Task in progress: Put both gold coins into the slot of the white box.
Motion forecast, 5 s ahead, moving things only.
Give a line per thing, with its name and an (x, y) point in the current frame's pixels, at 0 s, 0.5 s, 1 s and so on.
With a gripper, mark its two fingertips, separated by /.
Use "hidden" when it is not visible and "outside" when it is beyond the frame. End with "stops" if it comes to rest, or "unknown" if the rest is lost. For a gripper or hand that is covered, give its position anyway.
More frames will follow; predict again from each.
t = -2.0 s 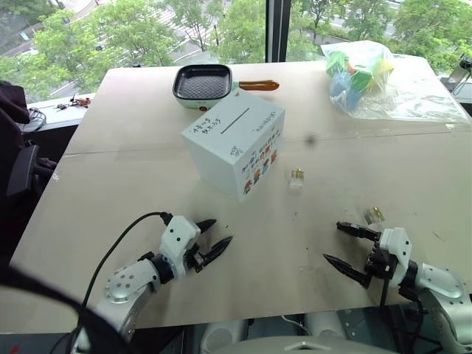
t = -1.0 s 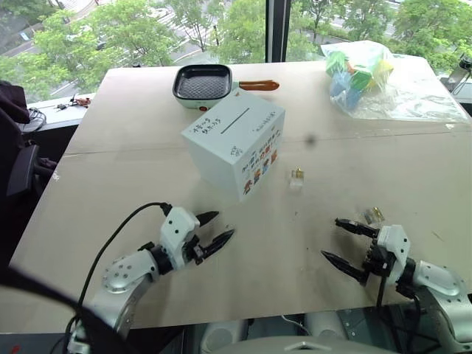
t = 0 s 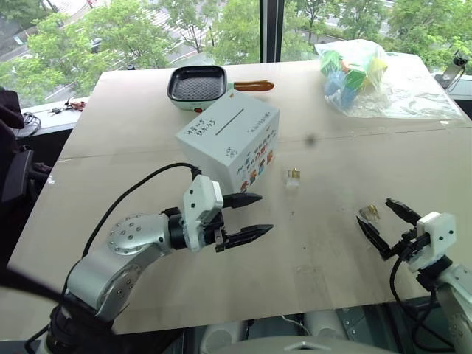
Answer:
gold coin: (373, 212) (359, 196) (345, 179) (314, 162) (300, 158) (290, 155) (290, 157) (255, 148) (221, 115) (216, 123) (218, 122)
left gripper: (262, 197)/(273, 226) (267, 187)/(279, 212) (272, 176)/(286, 198) (281, 161)/(288, 173) (284, 158)/(289, 163) (285, 157)/(289, 158) (287, 160)/(290, 161) (252, 149)/(254, 151) (220, 115)/(222, 118) (215, 122)/(217, 124) (218, 123)/(221, 125)
right gripper: (356, 216)/(386, 201) (349, 197)/(367, 187) (342, 177)/(348, 172) (314, 158)/(317, 154) (300, 155)/(302, 151) (290, 152)/(292, 149) (290, 154)/(293, 151) (314, 148)/(319, 140) (321, 153)/(336, 131) (299, 169)/(313, 136) (294, 176)/(309, 144)

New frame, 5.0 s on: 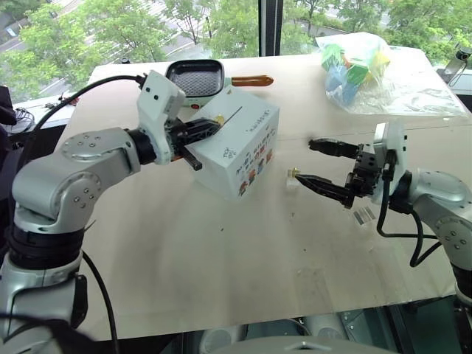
left gripper: (218, 123)/(221, 125) (221, 124)/(223, 126) (221, 124)/(223, 126) (221, 124)/(223, 126) (221, 124)/(223, 126) (222, 124)/(224, 127) (213, 121)/(226, 128) (204, 129)/(229, 150) (213, 167)/(232, 205) (223, 182)/(241, 218) (225, 184)/(243, 219)
right gripper: (294, 176)/(309, 144) (296, 176)/(310, 145) (295, 176)/(310, 145) (295, 176)/(310, 145) (295, 174)/(309, 142) (294, 173)/(309, 142) (294, 173)/(309, 141) (288, 177)/(306, 149) (275, 183)/(299, 168) (277, 175)/(300, 161) (287, 174)/(291, 170)

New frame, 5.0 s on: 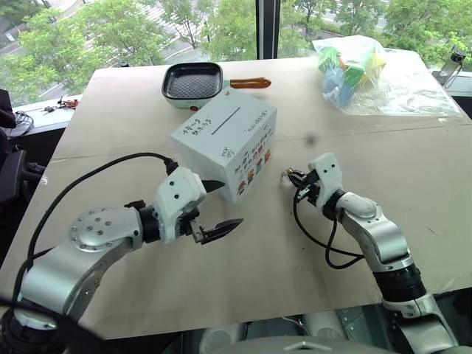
gold coin: (289, 173) (285, 167) (279, 159) (278, 199) (275, 214) (273, 219) (273, 221) (254, 197) (213, 112) (222, 110) (228, 115)
left gripper: (225, 184)/(243, 219) (243, 166)/(257, 187) (264, 144)/(271, 148) (270, 165)/(275, 171) (271, 197)/(273, 207) (273, 208)/(274, 213) (273, 211)/(274, 215) (254, 187)/(256, 190) (213, 103)/(215, 105) (223, 102)/(226, 104) (228, 106)/(231, 108)
right gripper: (287, 174)/(291, 170) (282, 168)/(286, 164) (276, 159)/(280, 156) (272, 201)/(277, 196) (269, 217)/(275, 208) (268, 222)/(275, 211) (268, 224)/(275, 213) (283, 238)/(277, 211) (295, 184)/(302, 158) (282, 161)/(296, 133) (281, 157)/(295, 130)

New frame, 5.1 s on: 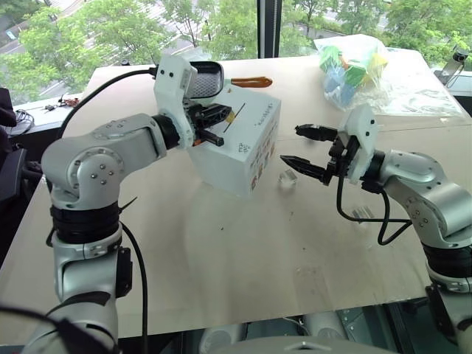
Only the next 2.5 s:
left gripper: (229, 107)/(232, 109) (231, 108)/(233, 110) (233, 108)/(236, 110) (232, 110)/(243, 116) (222, 103)/(249, 117) (210, 88)/(243, 105)
right gripper: (280, 156)/(295, 129) (279, 157)/(294, 129) (278, 157)/(293, 130) (275, 156)/(290, 130) (284, 157)/(299, 133) (299, 162)/(315, 140)

